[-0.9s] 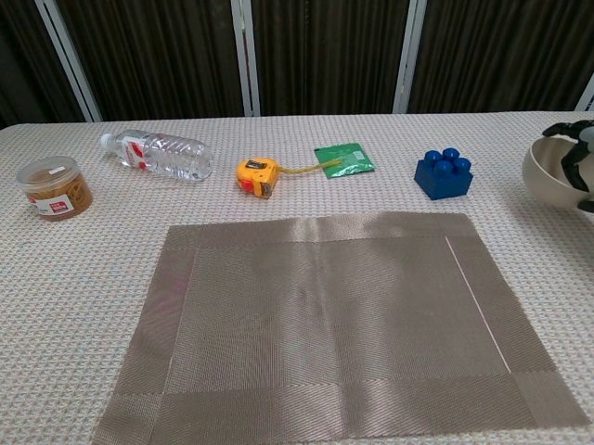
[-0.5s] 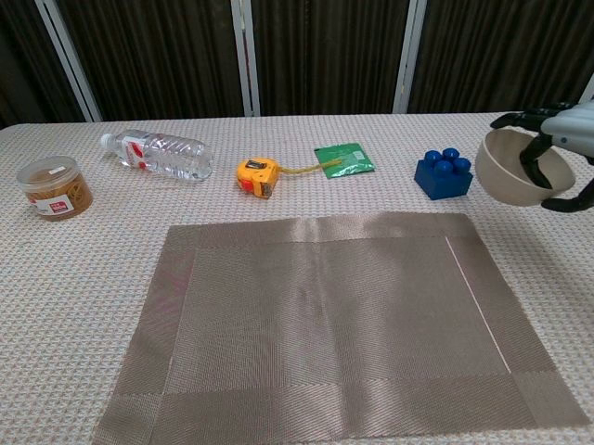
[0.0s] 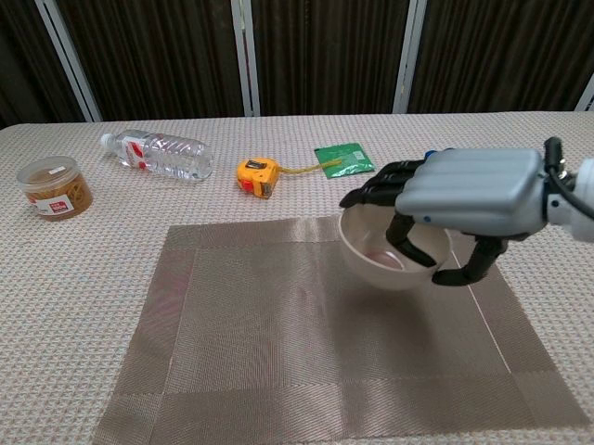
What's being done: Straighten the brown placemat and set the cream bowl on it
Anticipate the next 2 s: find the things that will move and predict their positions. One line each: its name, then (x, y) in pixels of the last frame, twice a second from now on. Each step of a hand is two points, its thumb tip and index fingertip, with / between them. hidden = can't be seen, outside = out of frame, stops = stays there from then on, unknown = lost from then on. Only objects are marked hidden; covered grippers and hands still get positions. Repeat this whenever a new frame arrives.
cream bowl: (394, 241) (329, 281) (327, 286) stops
five-fingered robot hand: (433, 278)/(432, 264) (375, 310)/(368, 299) (457, 265)/(351, 184) (543, 212)/(443, 113) outside

